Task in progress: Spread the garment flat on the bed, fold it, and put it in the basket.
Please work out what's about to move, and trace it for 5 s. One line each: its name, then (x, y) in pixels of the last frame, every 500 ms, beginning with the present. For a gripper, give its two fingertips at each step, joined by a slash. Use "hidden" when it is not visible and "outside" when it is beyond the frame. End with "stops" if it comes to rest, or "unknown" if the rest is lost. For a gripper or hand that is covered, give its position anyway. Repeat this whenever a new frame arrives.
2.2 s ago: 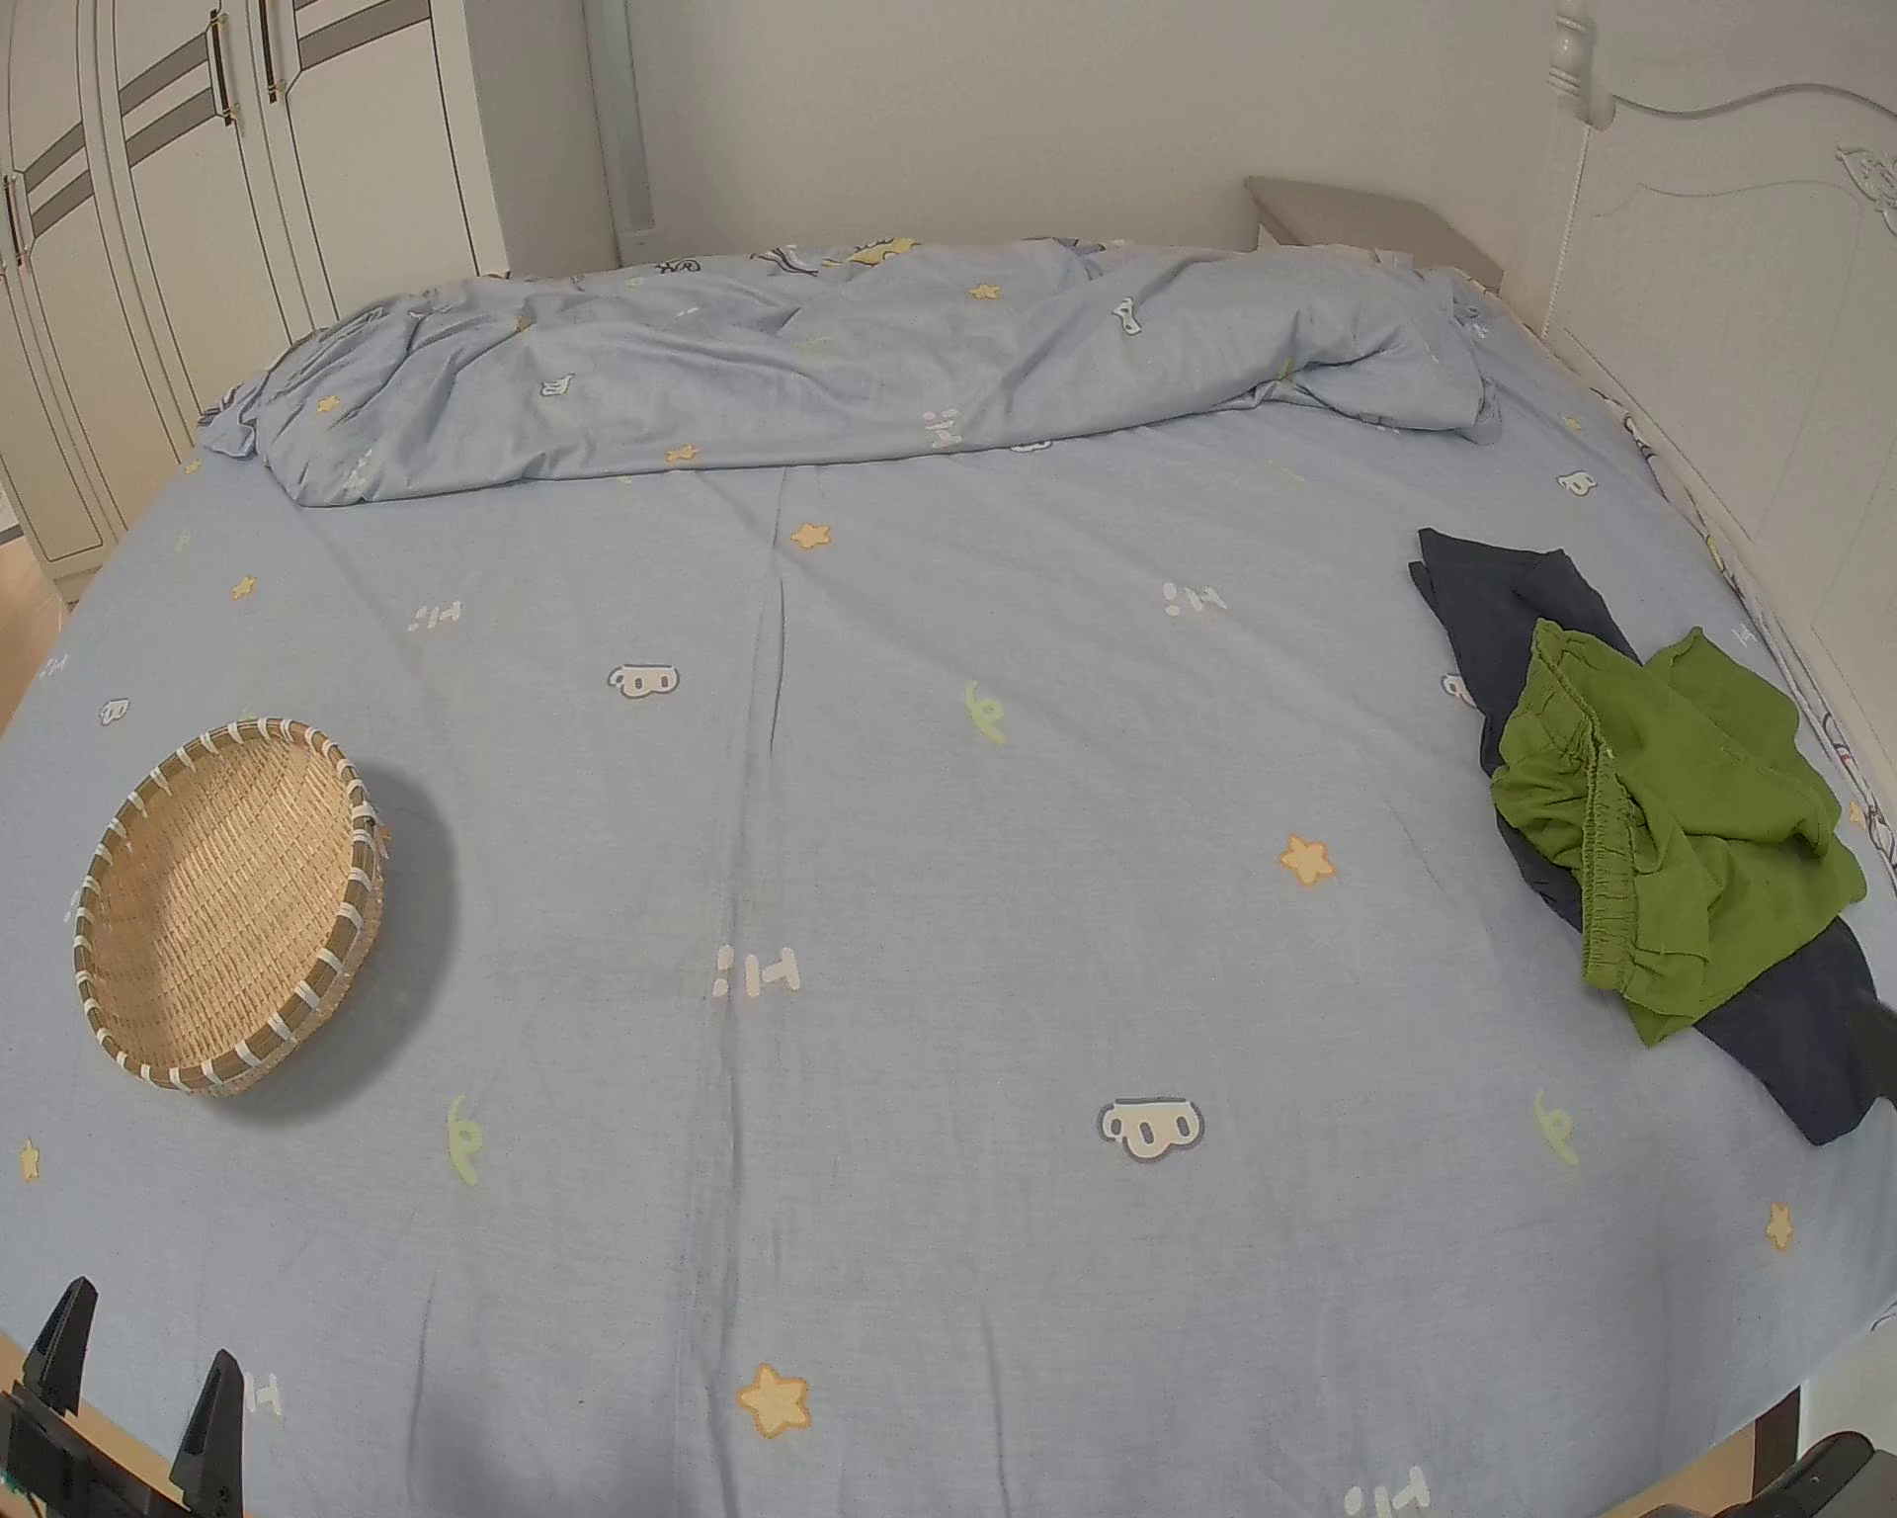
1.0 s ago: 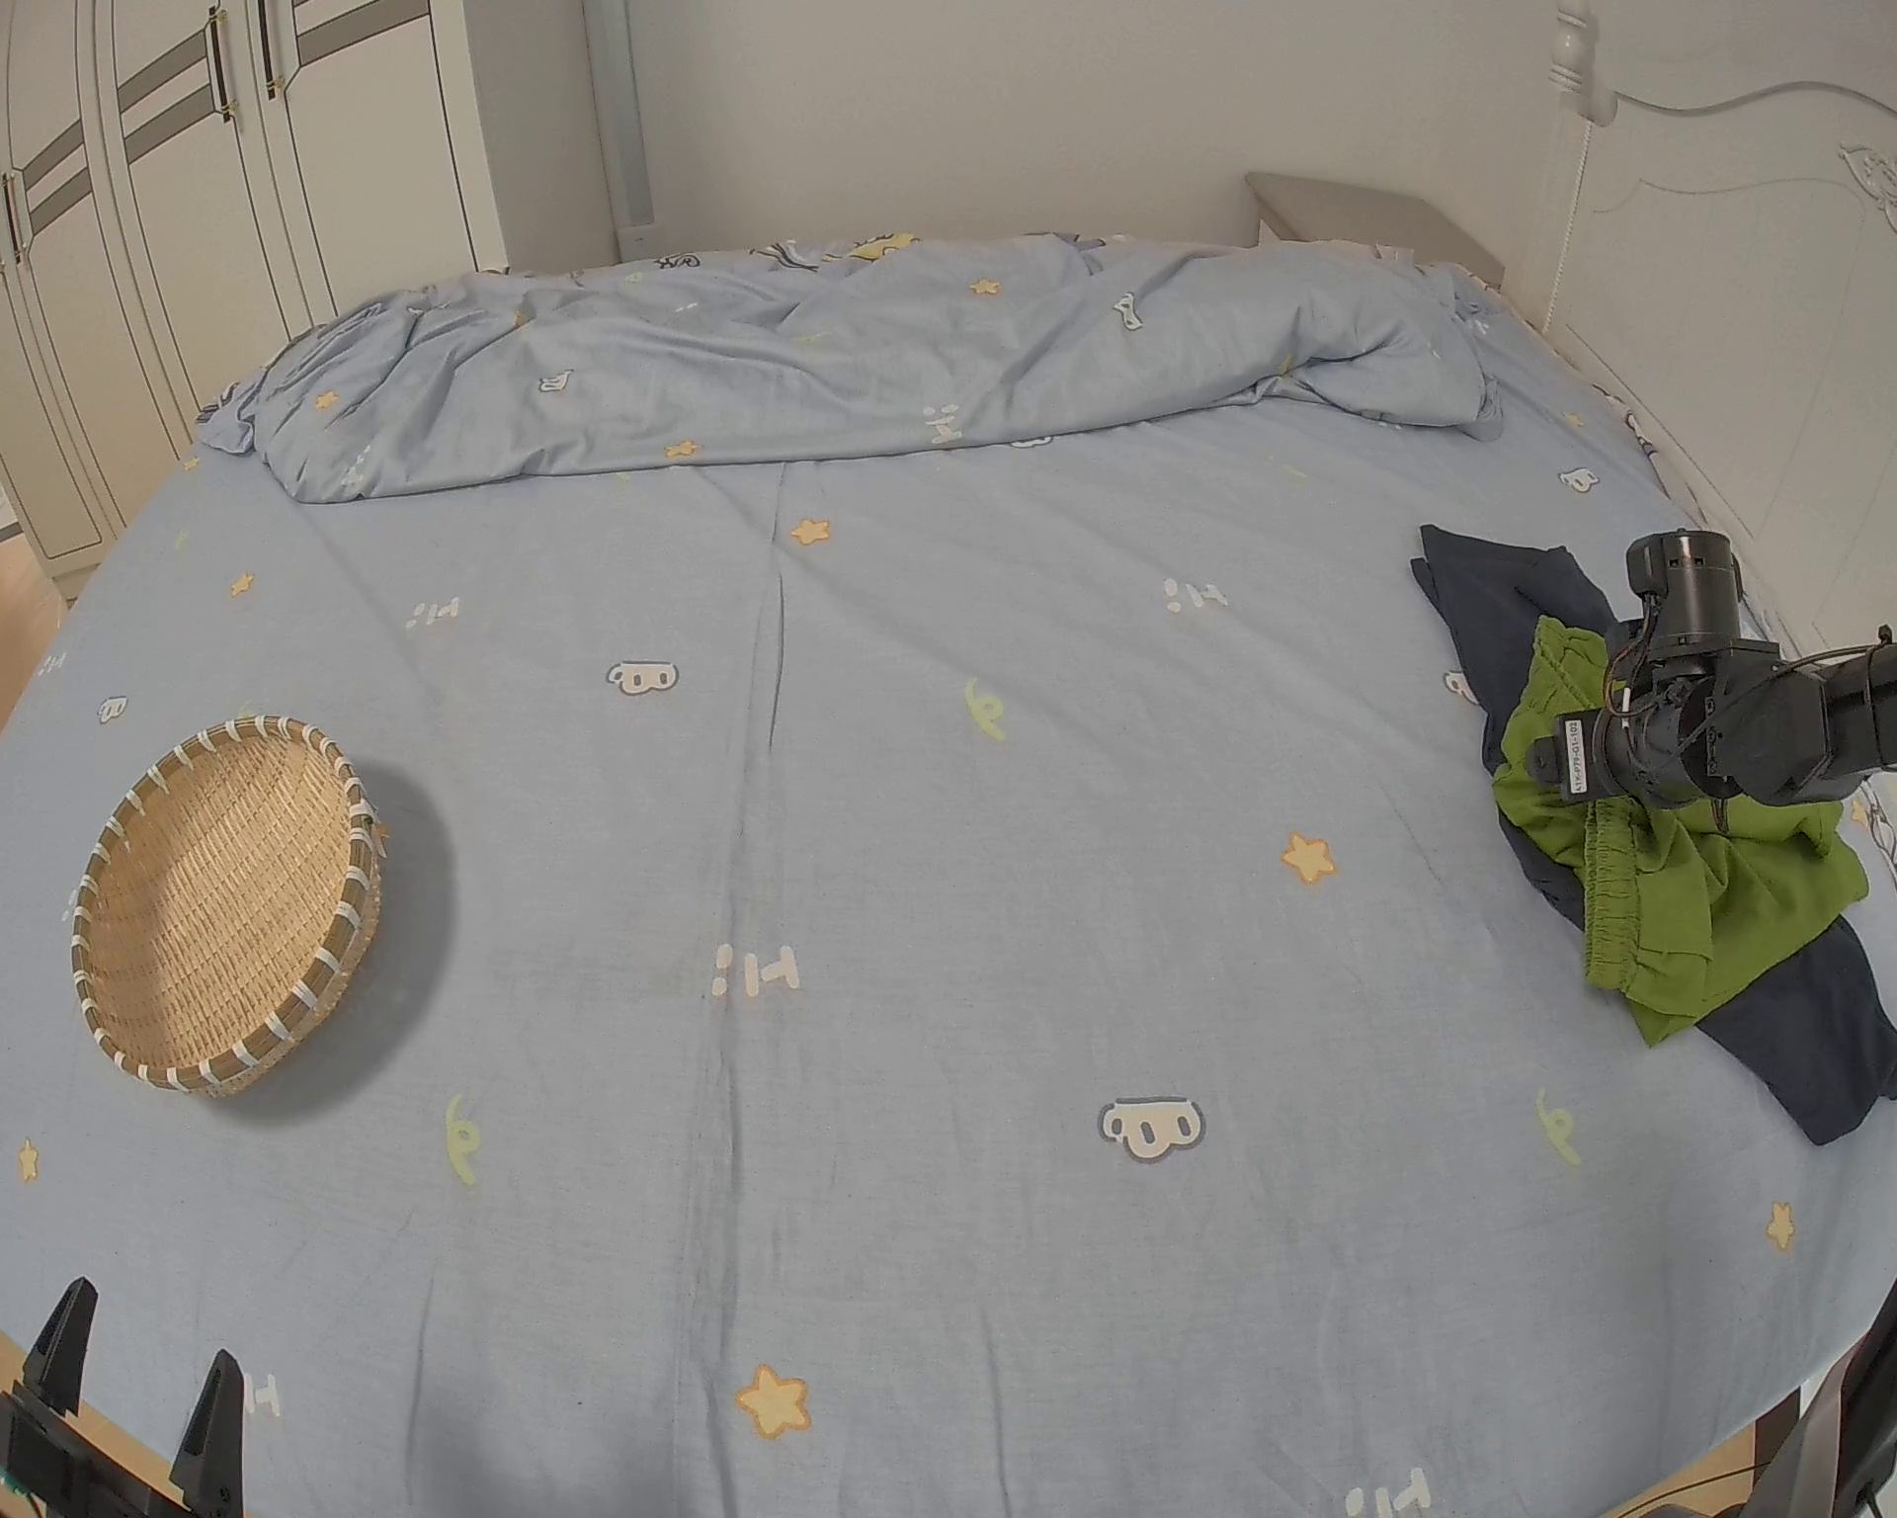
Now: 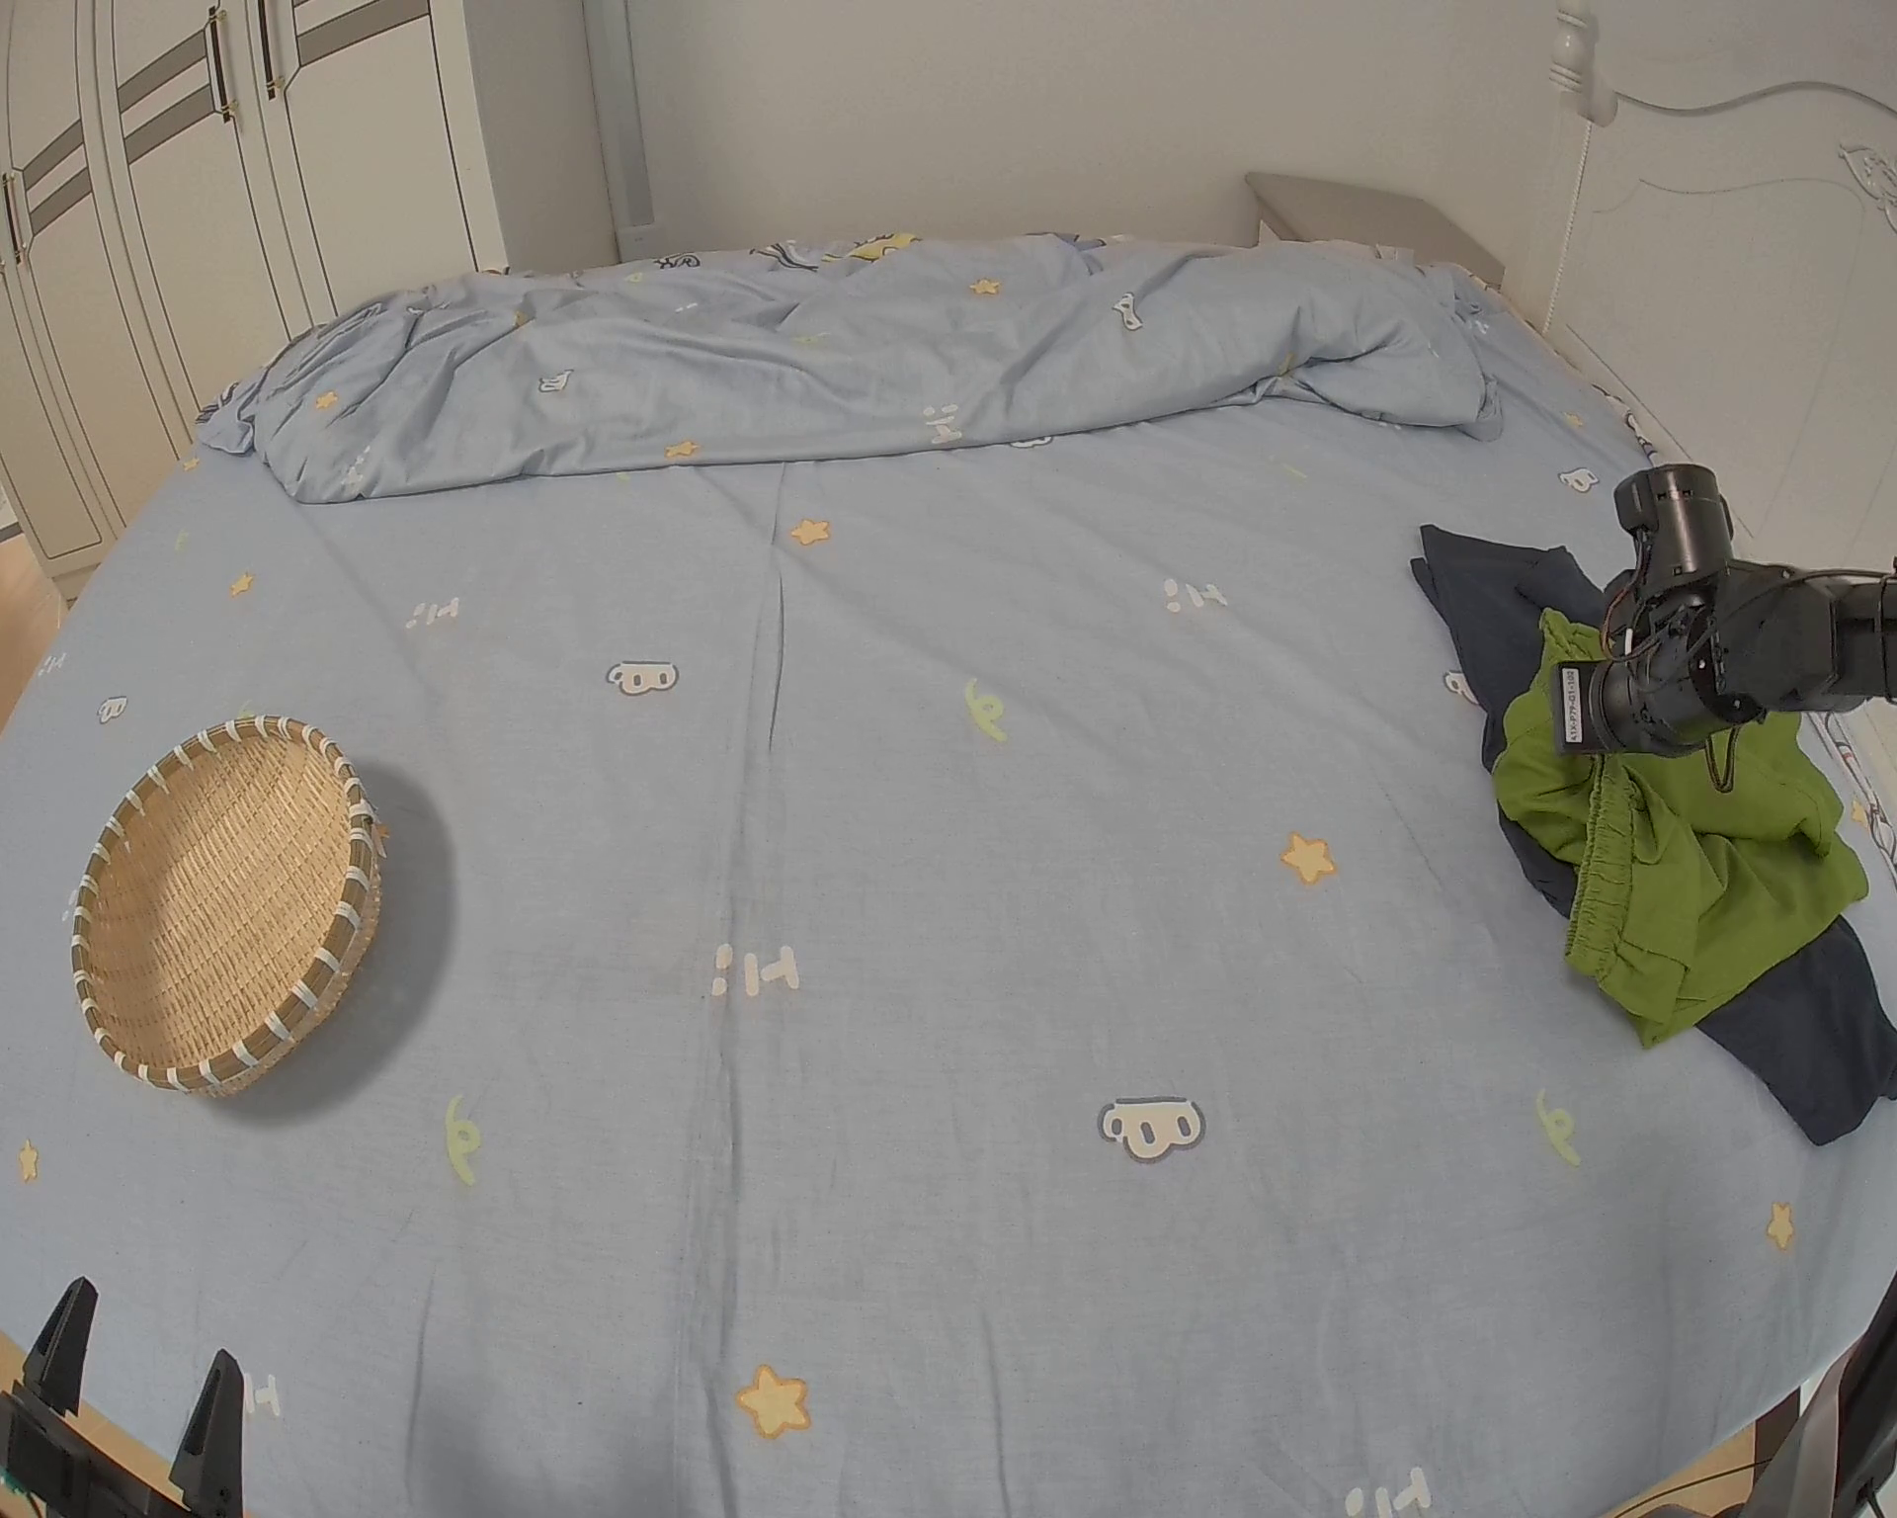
green shorts: (1669, 818) (1612, 821) (1334, 860) (1141, 971) (1085, 1034) (1067, 1038) stops
robot's left gripper: (88, 1275)/(221, 1345) (88, 1275)/(221, 1345) (87, 1275)/(221, 1345) (88, 1275)/(221, 1345) (89, 1275)/(222, 1347) (32, 1228)/(140, 1300) (146, 1123)/(224, 1187) (451, 1165)/(568, 1175) (573, 1149)/(693, 1141) (681, 1155)/(808, 1142) (681, 1207)/(804, 1197)
robot's right gripper: (1577, 725)/(1589, 725) (1396, 652)/(1409, 656) (1081, 533)/(1100, 541) (858, 653)/(880, 661) (656, 855)/(879, 878) (838, 784)/(1036, 834) (1125, 778)/(1286, 845) (1350, 859)/(1467, 935) (1416, 861)/(1524, 937) (1421, 884)/(1529, 954) (1421, 886)/(1529, 956)

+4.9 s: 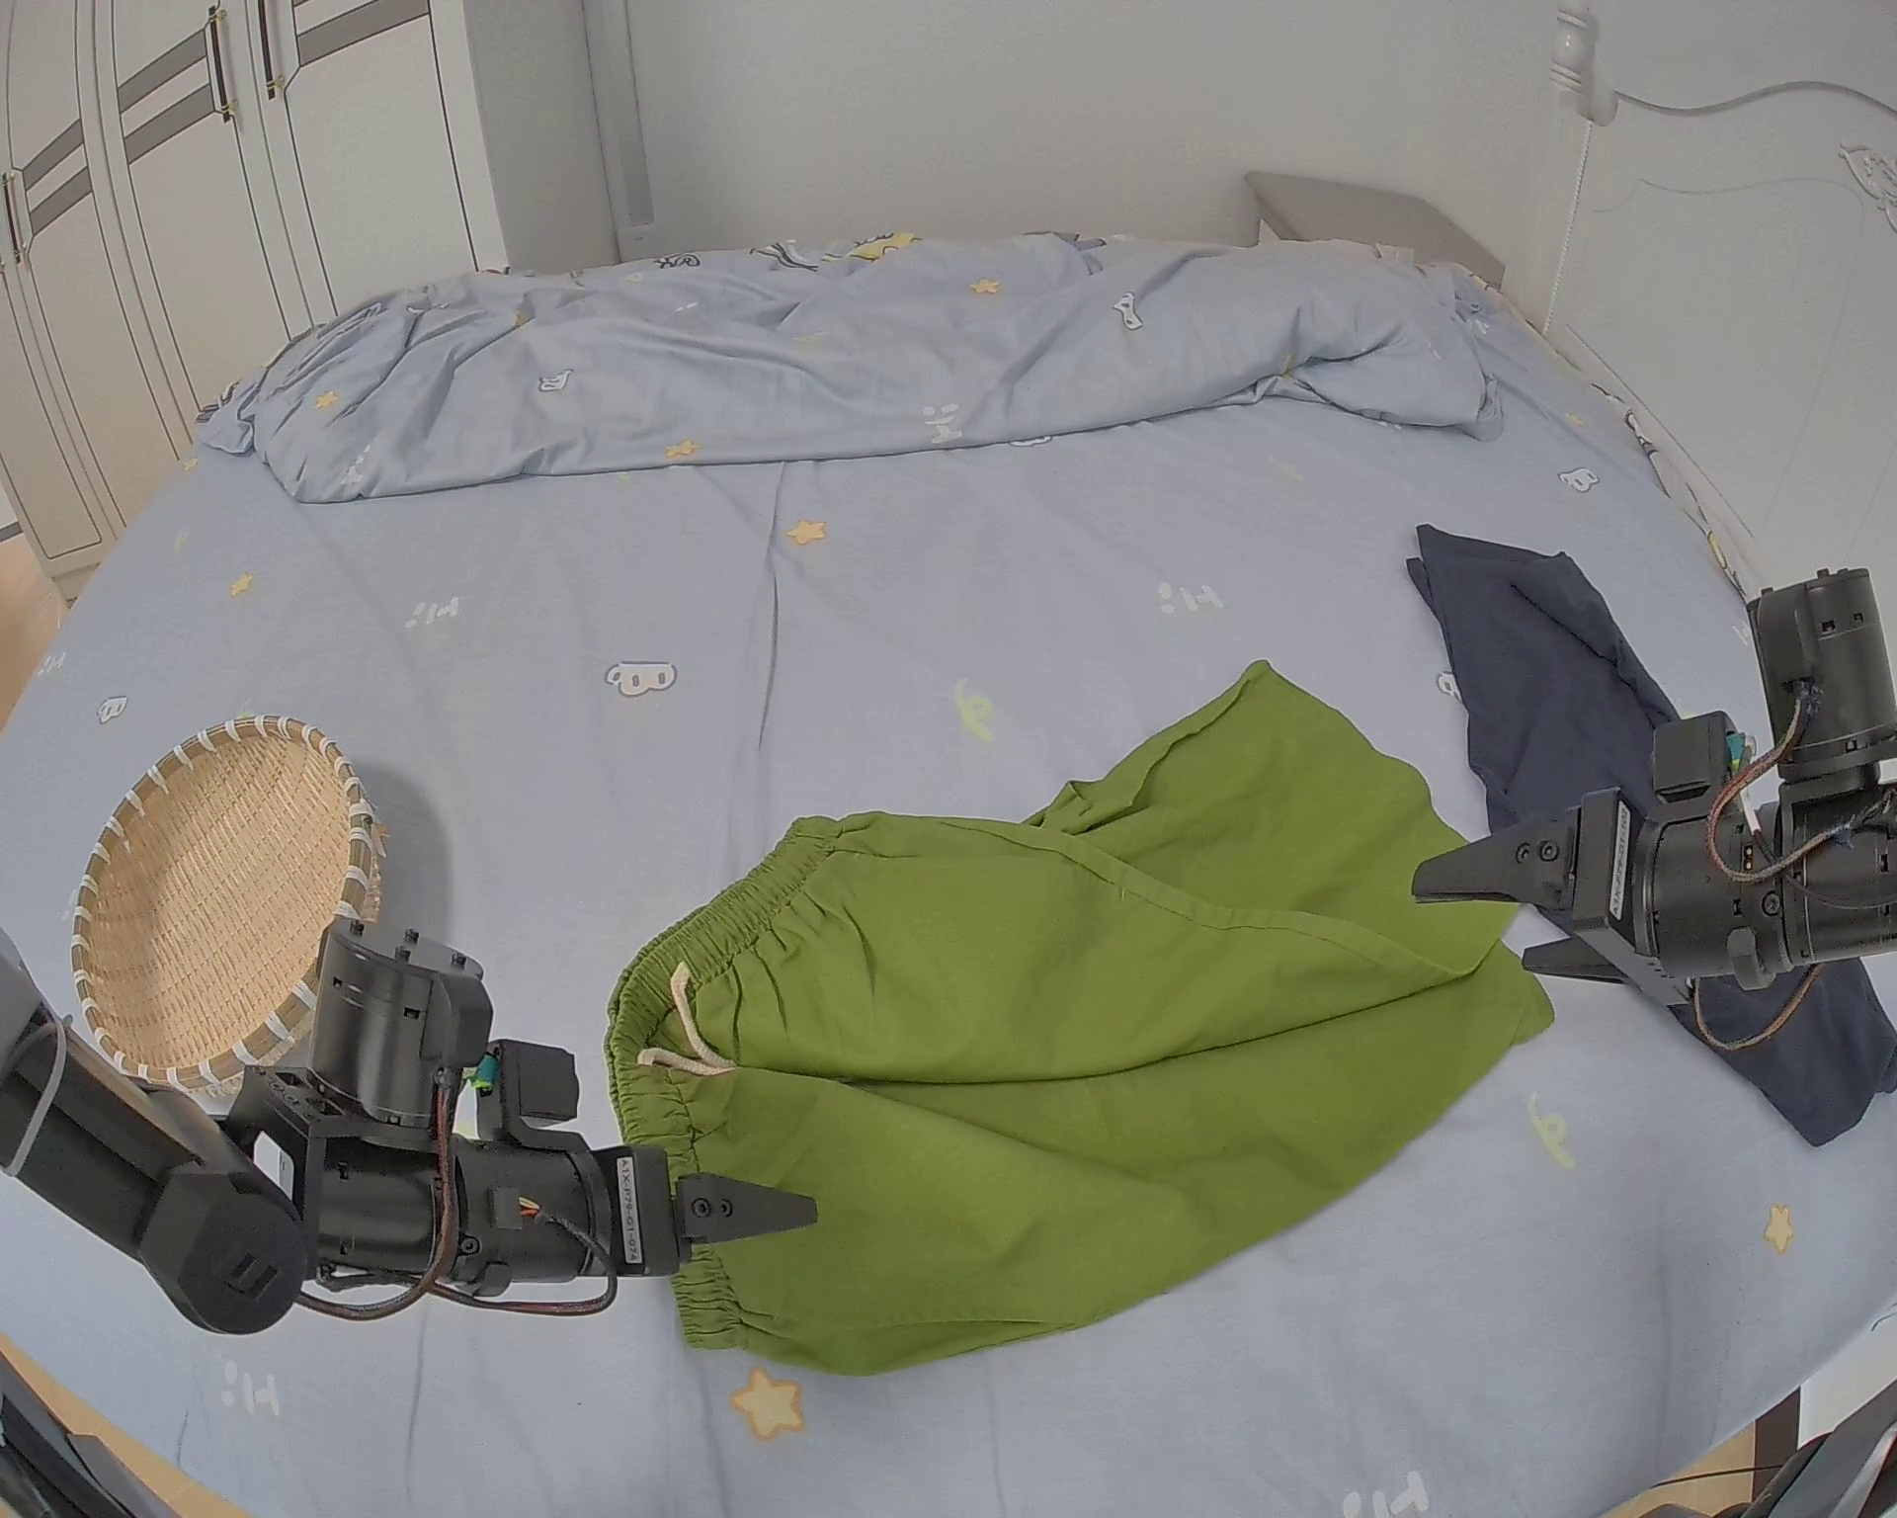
green shorts: (1070, 1041) (1030, 1051) (990, 1062) (957, 1070) (954, 1070) (954, 1070) (962, 1087) (983, 1142) (1005, 1230) (1020, 1242) (1020, 1242)
robot's left gripper: (682, 1206)/(810, 1195) (728, 1207)/(740, 1206) (585, 1240)/(596, 1238) (486, 1198)/(496, 1196) (484, 1195)/(495, 1192) (484, 1195)/(495, 1192) (482, 1194)/(493, 1192) (470, 1254)/(481, 1253) (467, 1322)/(479, 1322) (454, 1343)/(548, 1349) (404, 1189)/(522, 1179)
robot's right gripper: (1421, 885)/(1529, 955) (1422, 890)/(1529, 959) (1450, 895)/(1549, 961) (1470, 1041)/(1543, 1085) (1395, 1108)/(1473, 1143) (1371, 1105)/(1444, 1145) (1433, 1124)/(1440, 1128) (1502, 1227)/(1509, 1228) (1526, 1351)/(1534, 1351) (1504, 1366)/(1540, 1362) (1501, 1222)/(1592, 1215)

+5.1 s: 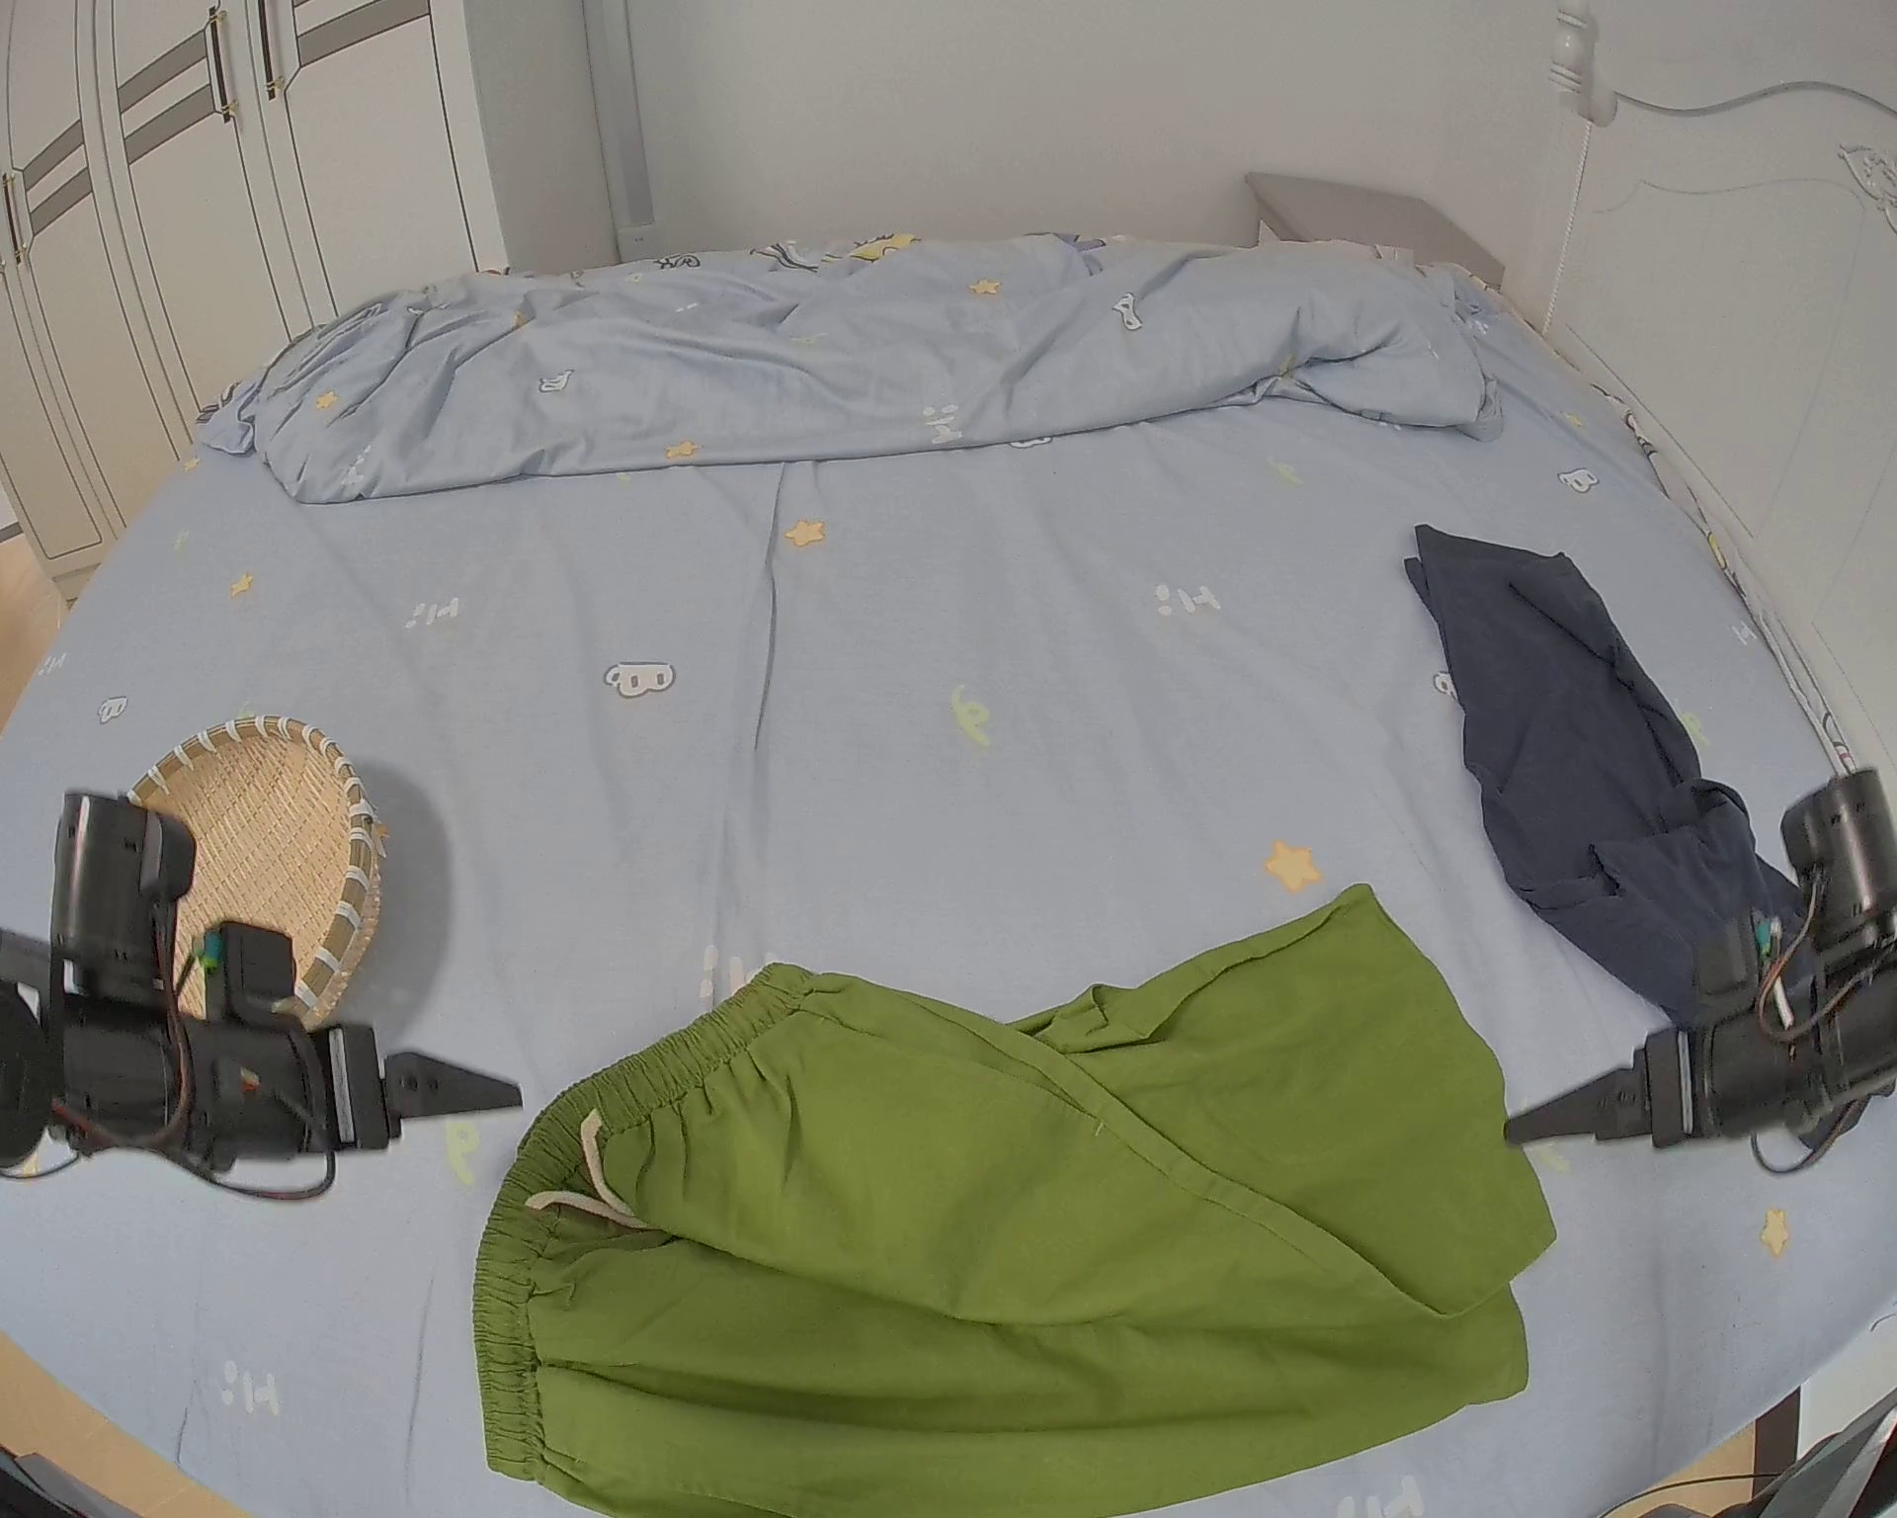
green shorts: (1020, 1242) (1020, 1242) (1020, 1242) (1020, 1242) (1017, 1239) (1000, 1220) (987, 1208) stops
robot's left gripper: (396, 1094)/(513, 1075) (544, 865)/(670, 836) (683, 940)/(814, 926) (708, 984)/(835, 974) (759, 991)/(769, 991) (659, 907)/(669, 905) (563, 882)/(572, 878) (572, 887)/(582, 883) stops
robot's right gripper: (1513, 1124)/(1602, 1124) (1538, 960)/(1624, 968) (1518, 986)/(1606, 990) (1509, 998)/(1598, 1002) (1510, 996)/(1599, 1000) (1514, 938)/(1602, 947) (1510, 953)/(1599, 969) (1468, 1072)/(1544, 1085) (1453, 1080)/(1527, 1088) (1498, 1076)/(1505, 1077) (1513, 1048)/(1518, 1049)

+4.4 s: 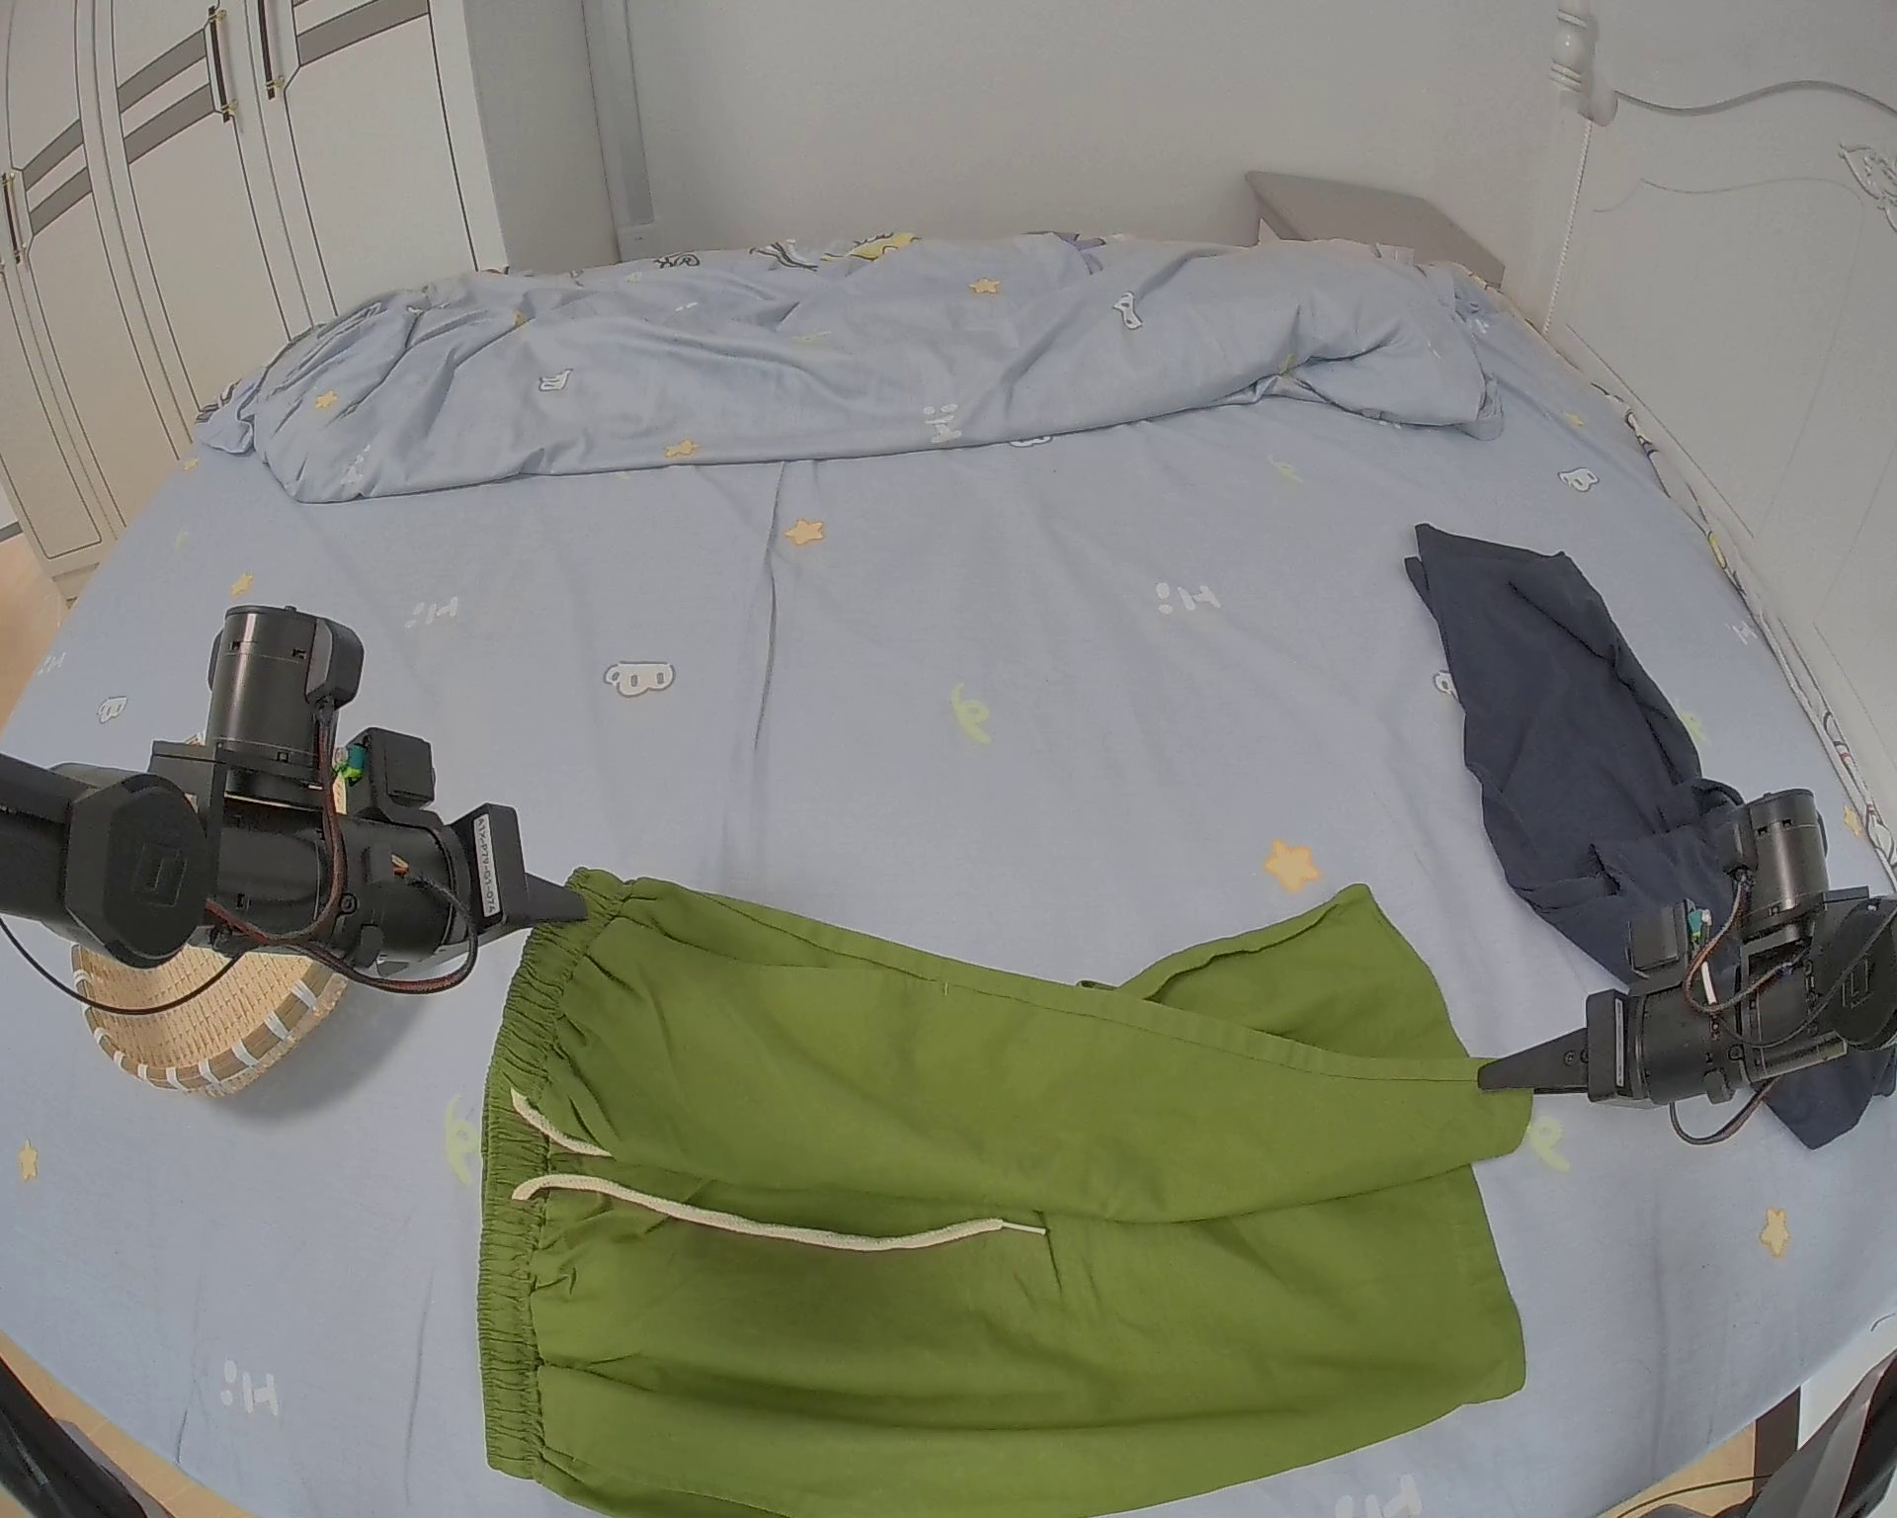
green shorts: (987, 1210) (990, 1207) (993, 1204) (996, 1201) (990, 1156) (993, 1088) (990, 1067) (989, 1082) (987, 1097) stops
robot's left gripper: (571, 897)/(580, 893) (571, 899)/(580, 895) (564, 896)/(573, 892) (539, 883)/(548, 879) (502, 839)/(511, 834) (490, 796)/(498, 792) (480, 806)/(489, 803) (478, 802)/(487, 799) (470, 810)/(500, 801) (429, 806)/(548, 768) (418, 954)/(538, 922)
robot's right gripper: (1484, 1079)/(1511, 1083) (1518, 1050)/(1522, 1051) (1514, 1053)/(1521, 1054) (1590, 1025)/(1596, 1025) (1485, 784)/(1493, 787) (1385, 609)/(1393, 611) (1333, 560)/(1341, 562) (1297, 619)/(1306, 620) (1275, 663)/(1304, 664) (1239, 623)/(1351, 640) (1325, 658)/(1441, 698)

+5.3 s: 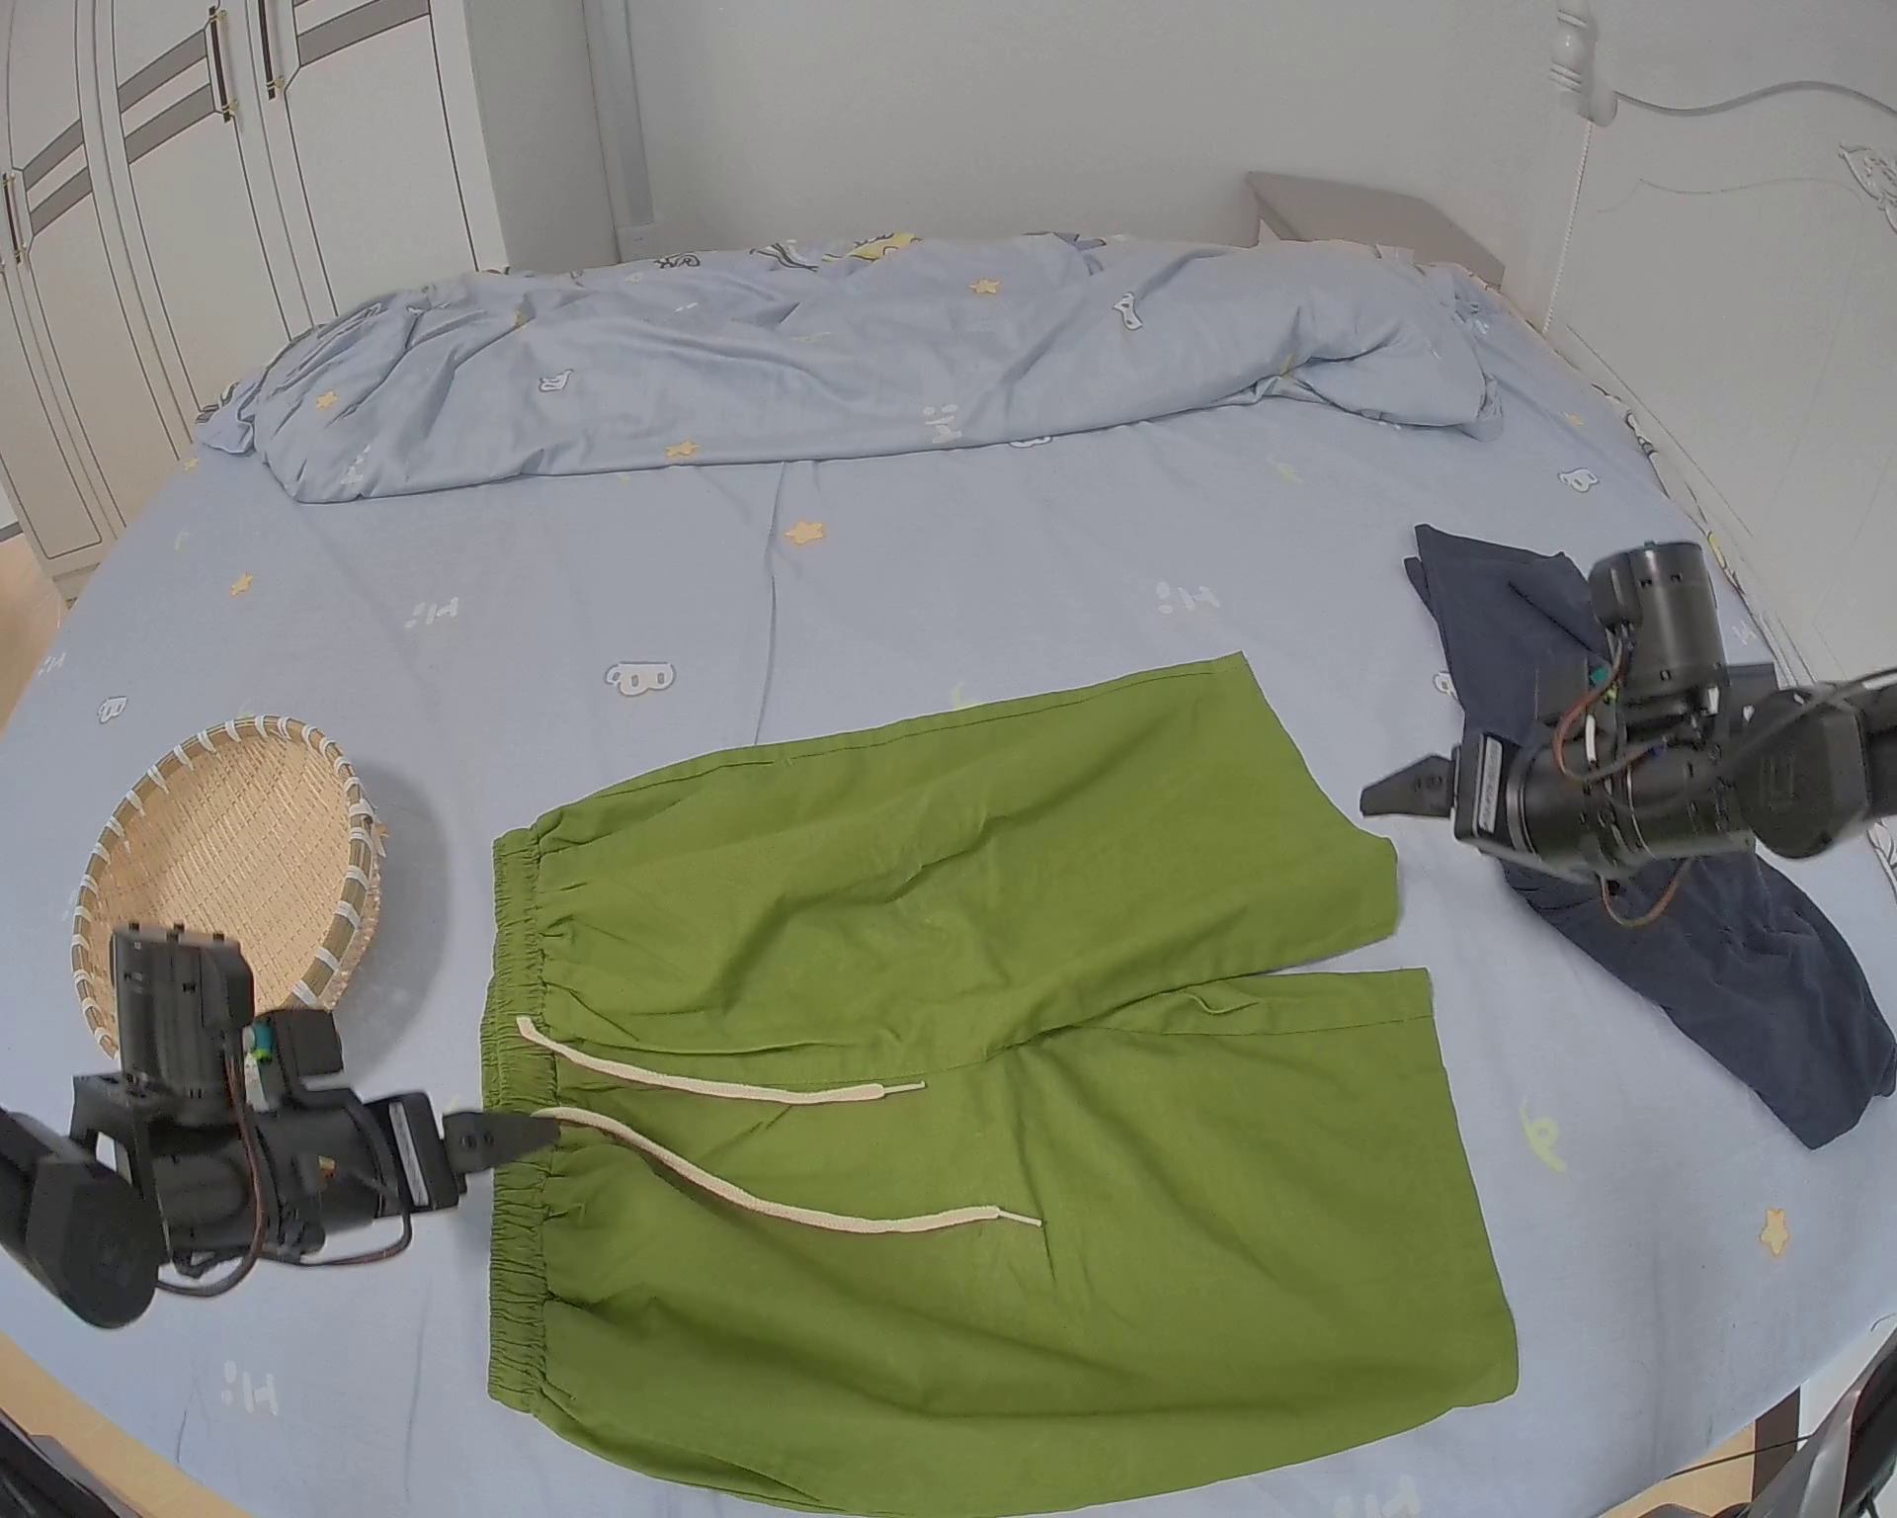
green shorts: (987, 1100) (987, 1100) (987, 1100) (990, 1100) (987, 1100) (972, 1100) (969, 1100) (969, 1100) (974, 1101) (981, 1103) (986, 1033)
robot's left gripper: (436, 1138)/(551, 1118) (501, 1391)/(605, 1387) (513, 1370)/(610, 1359) (541, 1367)/(554, 1365) (505, 1359)/(513, 1359) (461, 1346)/(469, 1346) (461, 1349)/(469, 1349) (462, 1349)/(470, 1350) (462, 1350)/(470, 1351) (462, 1349)/(469, 1350) (456, 1320)/(464, 1319)
robot's right gripper: (1372, 810)/(1487, 848) (1430, 895)/(1541, 934) (1441, 897)/(1551, 936) (1442, 900)/(1552, 939) (1437, 1013)/(1544, 1041) (1432, 1305)/(1529, 1295) (1412, 1390)/(1497, 1384) (1388, 1406)/(1464, 1406) (1421, 1395)/(1427, 1397) (1468, 1421)/(1473, 1422) (1496, 1342)/(1502, 1343)

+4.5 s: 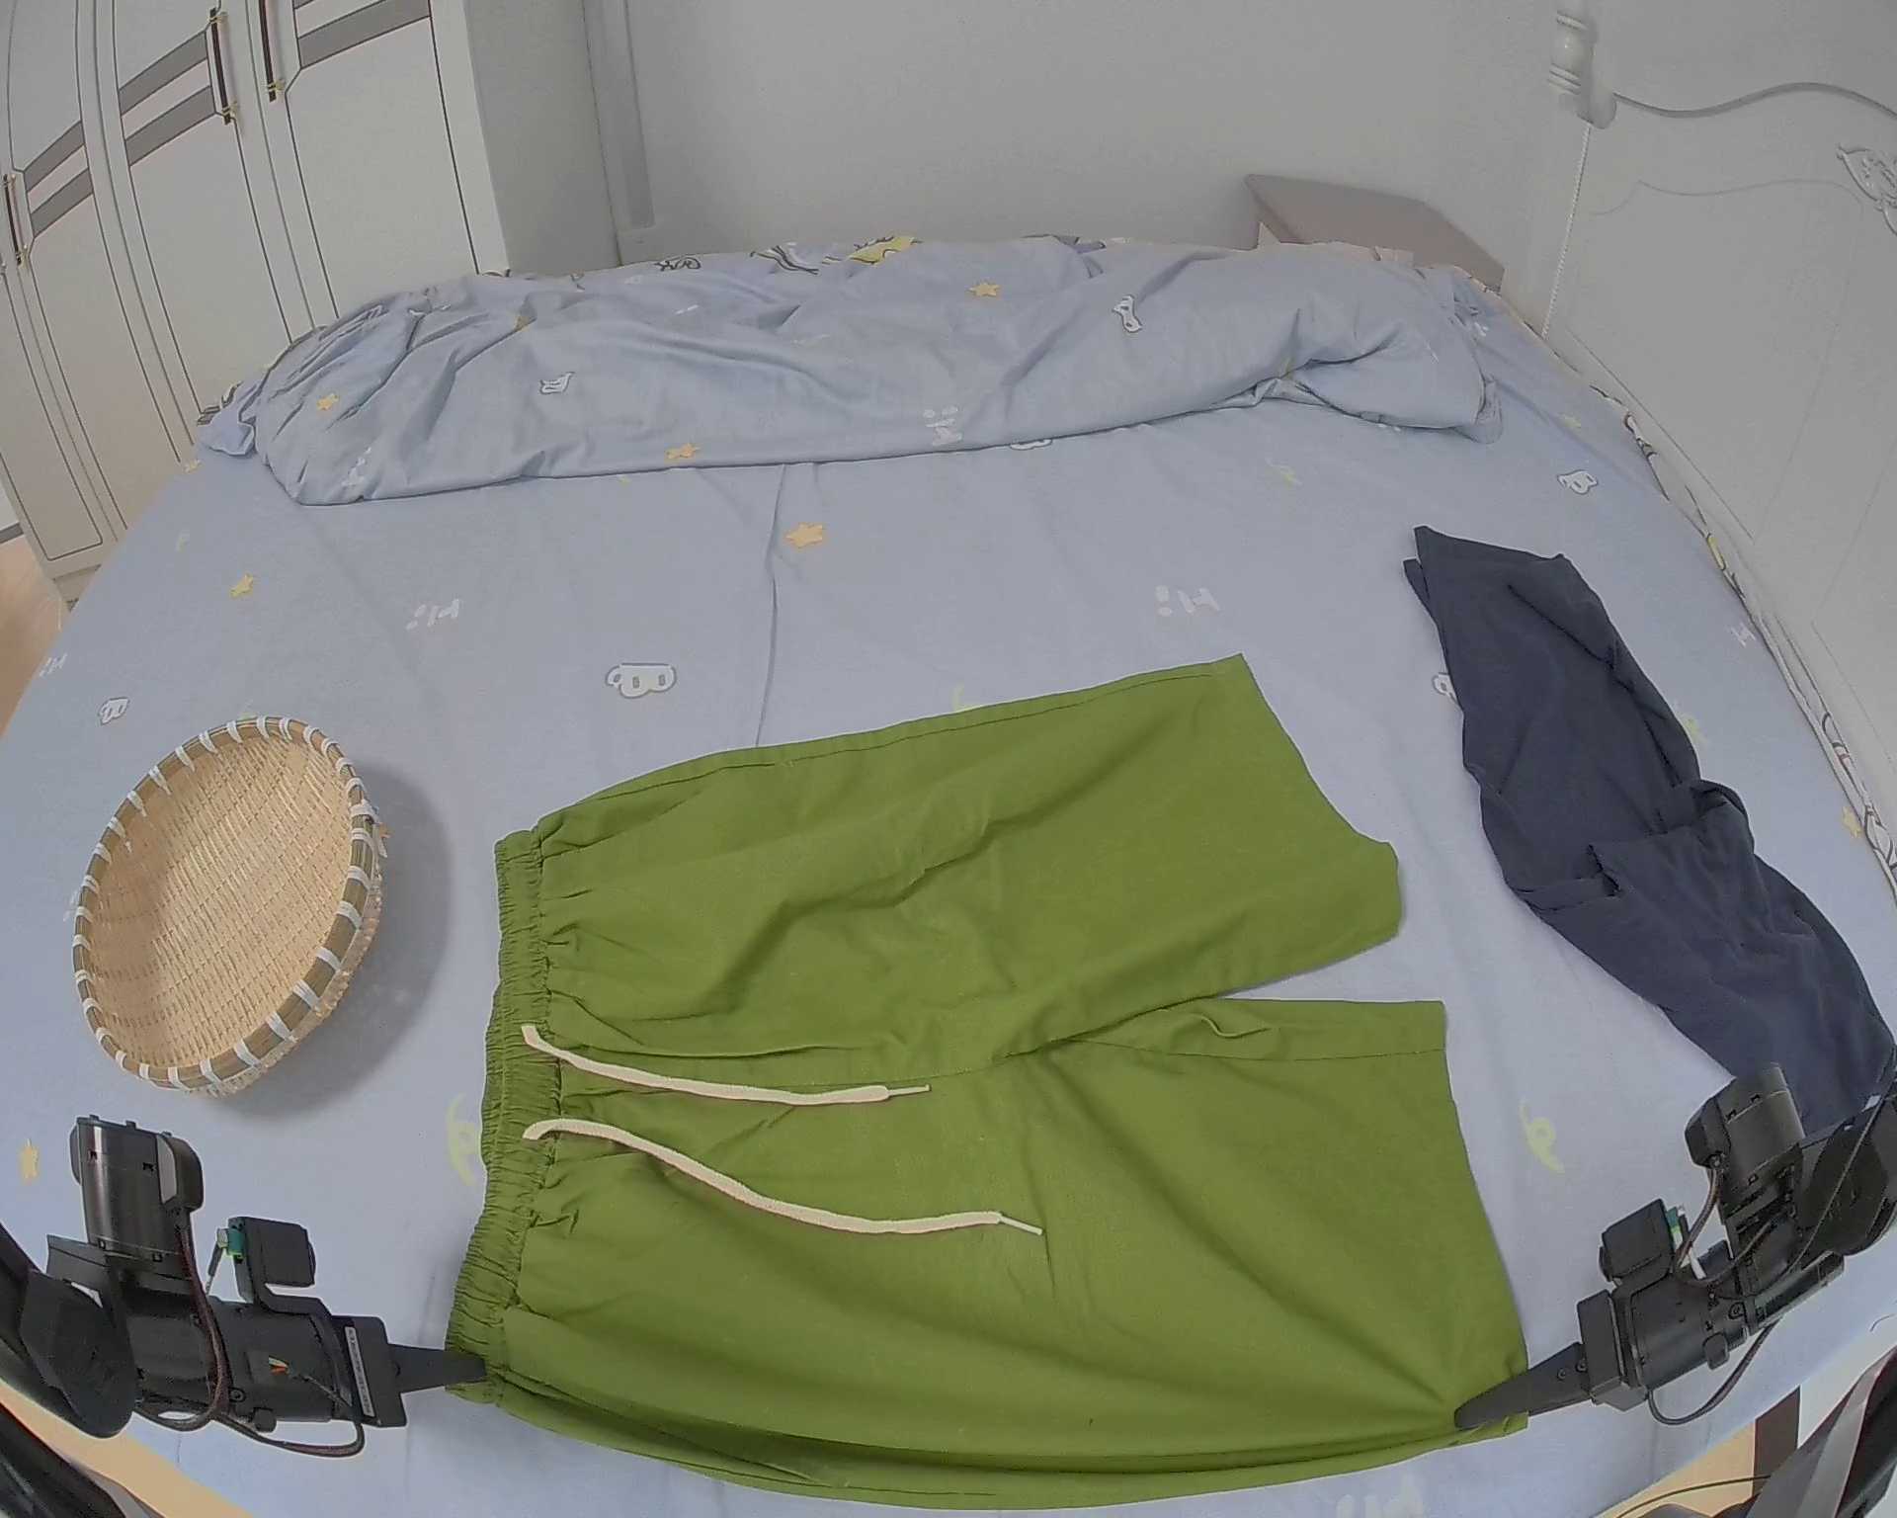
green shorts: (981, 1103) (986, 1033) (991, 962) (980, 893) (963, 880) (961, 863) (958, 855) (957, 859) (957, 865) (953, 877) (952, 883)
robot's left gripper: (462, 1349)/(469, 1350) (456, 1320)/(464, 1319) (393, 1105)/(401, 1101) (409, 915)/(416, 907) (416, 900)/(424, 892) (427, 866)/(434, 858) (437, 853)/(444, 845) (450, 840)/(457, 833) (463, 831)/(471, 824) (480, 829)/(488, 822) (454, 854)/(540, 768)
robot's right gripper: (1468, 1421)/(1473, 1422) (1496, 1342)/(1502, 1343) (1503, 1032)/(1512, 1034) (1375, 638)/(1387, 643) (1309, 614)/(1321, 619) (1300, 585)/(1312, 589) (1288, 590)/(1299, 594) (1276, 606)/(1288, 610) (1264, 621)/(1275, 625) (1270, 622)/(1281, 626) (1212, 621)/(1325, 655)

